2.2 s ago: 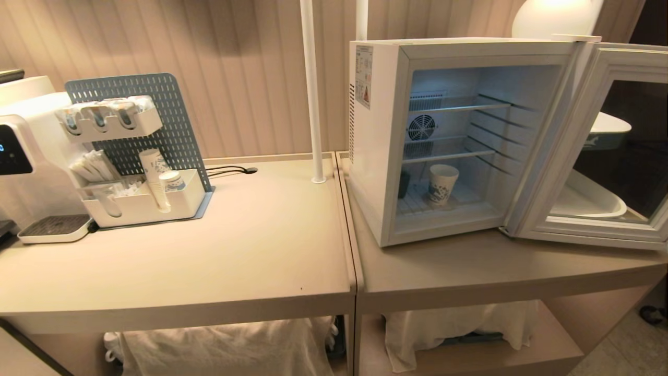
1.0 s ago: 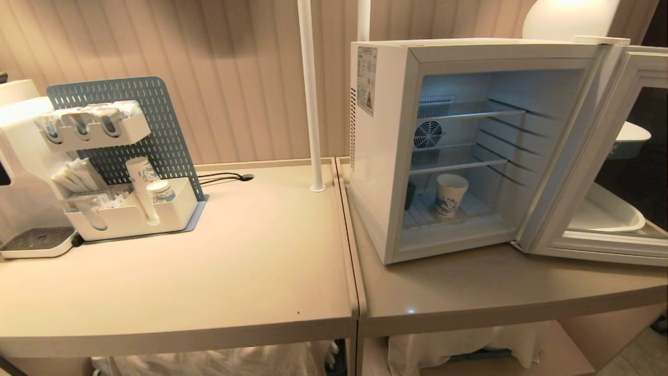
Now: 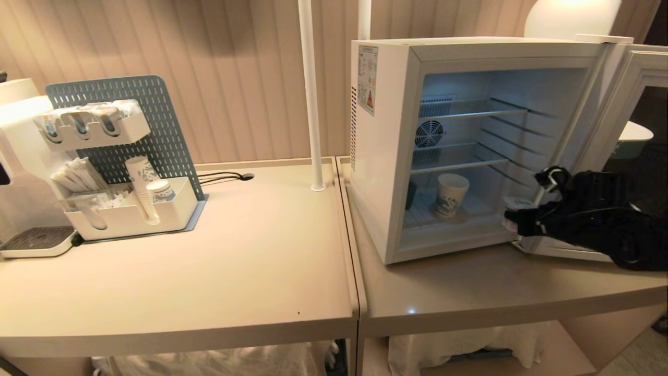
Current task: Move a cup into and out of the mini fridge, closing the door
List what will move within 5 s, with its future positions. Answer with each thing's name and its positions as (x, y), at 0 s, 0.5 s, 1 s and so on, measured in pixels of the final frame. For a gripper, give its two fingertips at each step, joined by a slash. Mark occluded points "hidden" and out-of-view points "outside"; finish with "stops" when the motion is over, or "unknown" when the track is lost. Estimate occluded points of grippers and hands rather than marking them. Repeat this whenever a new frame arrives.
small yogurt cup: (519, 215) (505, 211) (492, 207) (479, 202) stops
robot's right gripper: (503, 208)/(518, 206) (482, 186)/(495, 185) (470, 198)/(482, 196) (463, 205)/(475, 203) (458, 209)/(483, 206) (467, 219)/(501, 215) (525, 222)/(547, 219) outside outside stops

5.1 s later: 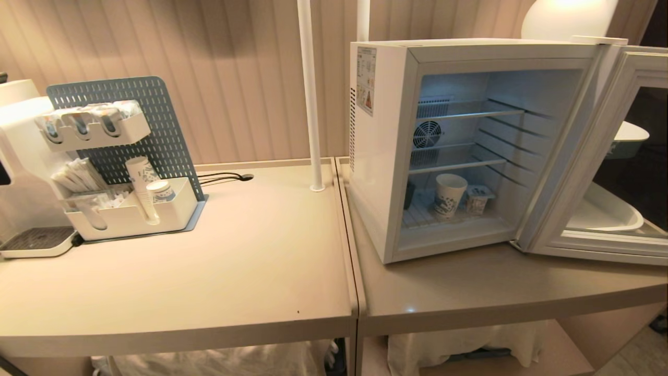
small yogurt cup: (479, 201) (454, 201) (417, 201) (381, 202) (344, 203) (313, 204) stops
mini fridge door with glass window: (631, 159) (611, 161) (576, 162) (539, 164) (496, 164) (461, 165) stops
robot's right gripper: outside outside outside outside outside outside outside outside (652, 102)/(653, 102) (590, 140)/(590, 141) (530, 151)/(529, 152)

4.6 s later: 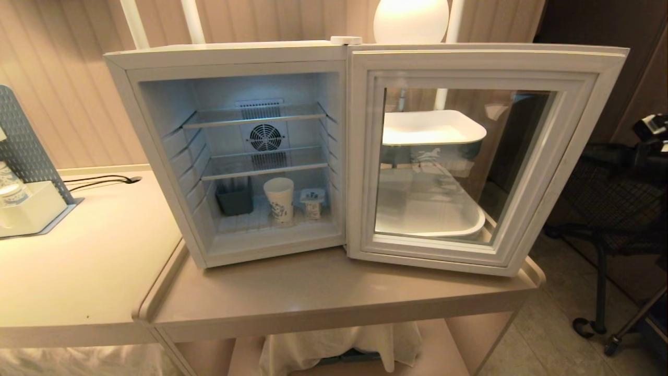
mini fridge door with glass window: (459, 165) (463, 165) (464, 171) (464, 179) (445, 206) (398, 214) (352, 222) (348, 222) (325, 220) (281, 212) (249, 198)
robot's right gripper: (570, 145)/(570, 146) (528, 150)/(527, 150) (529, 140)/(528, 141) (528, 125)/(527, 126) (615, 128)/(613, 130) outside (551, 151)/(548, 153) (426, 201)/(425, 202) (361, 212)/(361, 214) (312, 215)/(311, 216) (255, 207)/(256, 208)

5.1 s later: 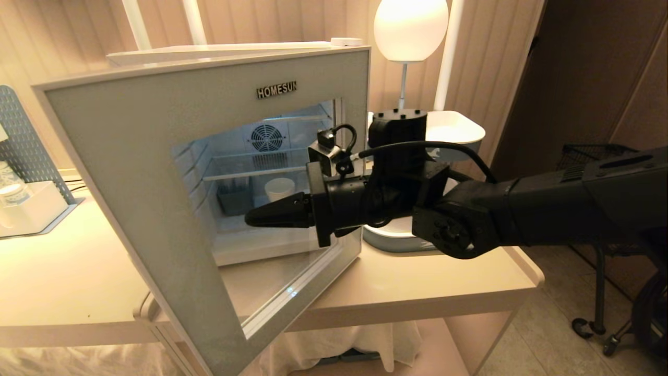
mini fridge door with glass window: (242, 194) (239, 182) (241, 176) (243, 173) (245, 168) stops
robot's right gripper: (243, 217)/(244, 218) (228, 237)/(229, 237) (252, 222)/(253, 223) (270, 215)/(271, 215) (275, 212)/(276, 212) (289, 204)/(290, 204) (315, 166)/(316, 166) (509, 60)/(511, 60) outside stops

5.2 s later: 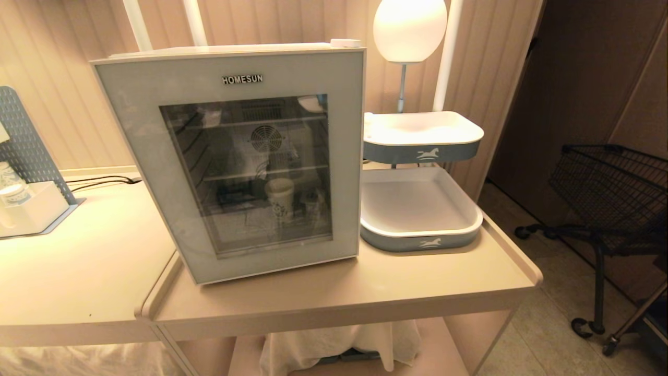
small yogurt cup: (312, 204) (314, 195) (315, 186) (328, 184) (343, 186) (359, 189) (365, 192) (365, 196) stops
mini fridge door with glass window: (245, 168) (255, 159) (264, 150) (284, 148) (305, 151) (326, 154) (333, 158) (333, 161) stops
robot's left gripper: outside outside outside outside outside outside outside outside outside (44, 168)/(77, 160) (186, 186)/(206, 184)

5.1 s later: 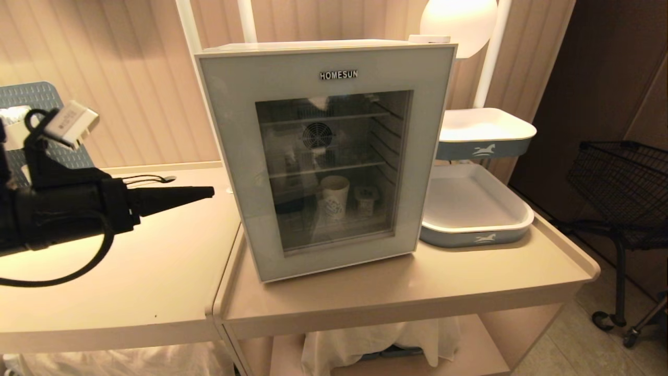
mini fridge door with glass window: (333, 164) (333, 164) (333, 164) (333, 164) (333, 164) (333, 164) (333, 164) (337, 170) (369, 191) (449, 201) (530, 205)
robot's left gripper: (192, 187)/(213, 187) (223, 197)/(241, 201) (231, 208)/(246, 212) (232, 208)/(247, 214) (221, 203)/(238, 207) (234, 201)/(251, 206) (244, 205)/(260, 211) (250, 219)/(263, 232) (300, 268)/(308, 316) (301, 279)/(325, 327) (214, 230)/(255, 237)

